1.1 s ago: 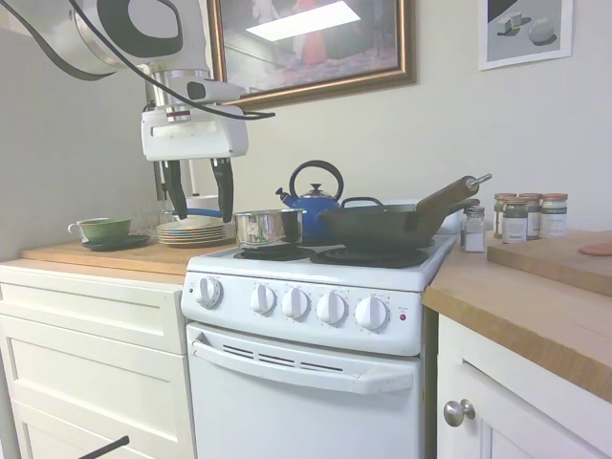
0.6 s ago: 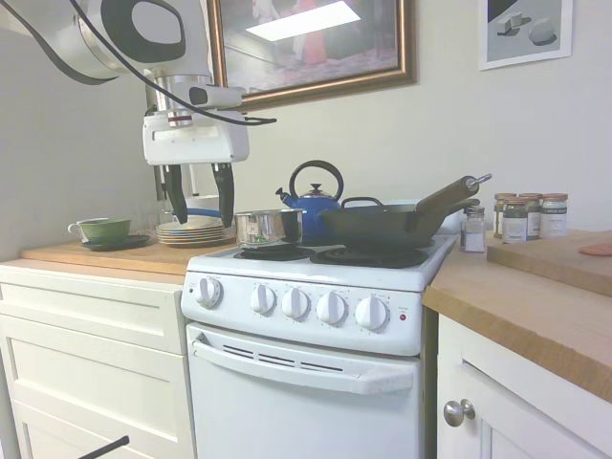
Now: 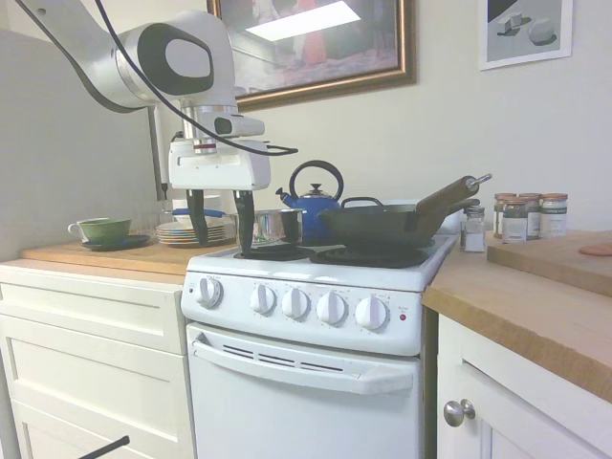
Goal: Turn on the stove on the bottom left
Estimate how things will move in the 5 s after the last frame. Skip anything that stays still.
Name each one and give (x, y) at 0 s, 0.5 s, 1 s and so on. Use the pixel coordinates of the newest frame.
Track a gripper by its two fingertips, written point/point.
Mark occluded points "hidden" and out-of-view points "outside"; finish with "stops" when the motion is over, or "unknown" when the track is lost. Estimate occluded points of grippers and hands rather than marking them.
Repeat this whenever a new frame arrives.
gripper: (243, 245)/(208, 241) (259, 261)/(225, 255) (272, 275)/(238, 268) (269, 275)/(241, 269) (259, 273)/(248, 271) (253, 272)/(253, 272) (250, 278)/(250, 278) (247, 284)/(247, 284) (253, 283)/(253, 283) (258, 291)/(258, 291) (267, 287)/(267, 287)

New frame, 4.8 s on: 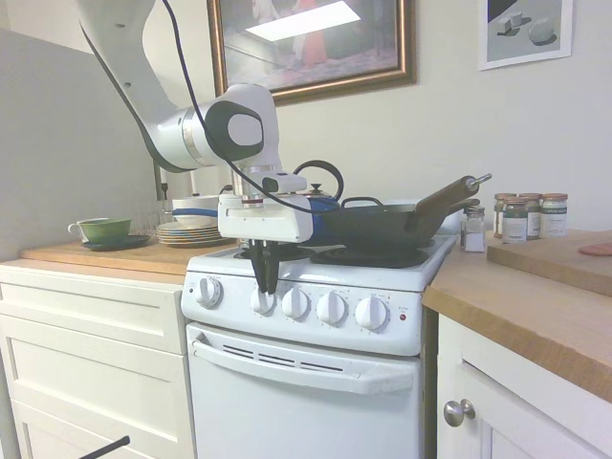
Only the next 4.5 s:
gripper: (267, 286)/(267, 286) (263, 287)/(263, 287) (261, 286)/(261, 286) (251, 286)/(251, 286) (249, 300)/(249, 300) (250, 307)/(250, 307) (248, 308)/(248, 308) (228, 301)/(228, 301) (217, 294)/(217, 294) (203, 294)/(203, 294)

